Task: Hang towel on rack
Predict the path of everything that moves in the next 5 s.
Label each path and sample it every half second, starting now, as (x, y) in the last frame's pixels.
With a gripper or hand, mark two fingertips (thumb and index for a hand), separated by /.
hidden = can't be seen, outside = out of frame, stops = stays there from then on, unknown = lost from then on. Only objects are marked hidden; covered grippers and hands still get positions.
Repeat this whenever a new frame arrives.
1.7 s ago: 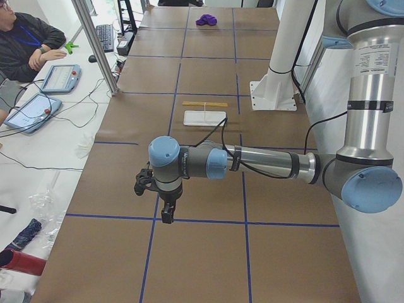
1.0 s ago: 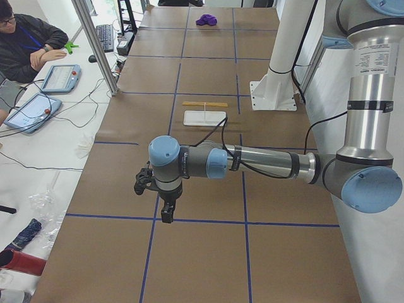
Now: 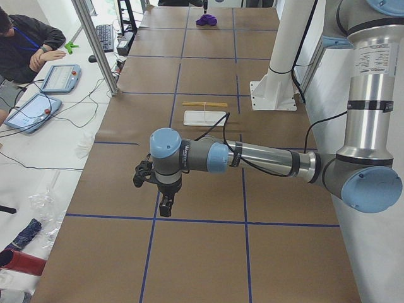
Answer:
purple towel: (206, 20) (206, 20) (206, 20) (205, 20) (194, 14) (183, 8) (167, 21) (163, 35) (167, 46) (171, 56) (173, 60)
hand on the left: (39, 64)/(37, 70) (36, 63)/(36, 67) (33, 61)/(36, 63) (30, 60)/(36, 59) (30, 59)/(36, 59) (30, 58)/(36, 59) (34, 59)/(41, 60) stops
hand on the right: (61, 52)/(66, 54) (50, 55)/(52, 59) (39, 58)/(38, 63) (28, 62)/(25, 68) (28, 62)/(25, 69) (28, 63)/(26, 70) (30, 66)/(29, 74) stops
robot's left gripper: (168, 214)/(175, 192) (168, 213)/(175, 191) (168, 213)/(175, 191) (168, 213)/(175, 191) (166, 211)/(173, 189) (158, 199)/(167, 179) (138, 167)/(148, 149) (140, 131)/(146, 113) (157, 96)/(156, 77) (176, 73)/(171, 55) (181, 66)/(176, 49)
robot's right gripper: (205, 14)/(204, 10) (207, 19)/(206, 14) (208, 22)/(206, 17) (206, 21)/(206, 20) (199, 16)/(199, 16) (182, 1)/(182, 1) (167, 12)/(167, 12) (165, 29)/(165, 28) (175, 48)/(175, 48) (178, 54)/(178, 53) (180, 55)/(180, 55)

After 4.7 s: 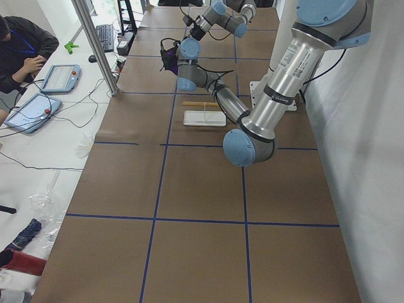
purple towel: (172, 60) (174, 61) (176, 62) (177, 62) (177, 62) (179, 64) (182, 66) (184, 69) (189, 78) (194, 88) (197, 97)
robot's left gripper: (181, 68)/(176, 51) (180, 65)/(175, 49) (177, 66)/(172, 49) (176, 65)/(172, 51) (174, 59)/(174, 58) (174, 58)/(174, 58) (177, 56)/(177, 56) (183, 50)/(183, 50) (186, 60)/(186, 60) (190, 81)/(190, 80) (199, 98)/(199, 97)
robot's right gripper: (179, 54)/(179, 54) (181, 56)/(180, 55) (183, 57)/(182, 56) (183, 57)/(183, 56) (183, 57)/(183, 57) (184, 57)/(183, 56) (188, 57)/(183, 51) (186, 50)/(181, 42) (184, 37)/(178, 30) (183, 27)/(179, 20) (183, 23)/(179, 17)

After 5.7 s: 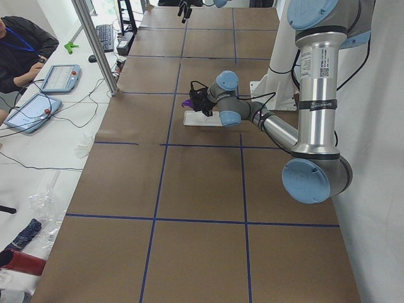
robot's left gripper: (200, 110)/(200, 109) (201, 118)/(198, 107) (198, 125)/(195, 108) (179, 144)/(181, 128) (165, 169)/(172, 153) (165, 202)/(173, 182) (168, 220)/(176, 199) (175, 228)/(181, 206) (174, 223)/(180, 201) (173, 220)/(179, 197) (173, 219)/(178, 197)
robot's right gripper: (183, 23)/(179, 17) (184, 23)/(180, 16) (188, 16)/(185, 8) (197, 6)/outside (200, 3)/outside (198, 3)/outside (198, 4)/outside (199, 4)/(198, 1) (200, 5)/(199, 2) (200, 3)/outside (200, 3)/outside

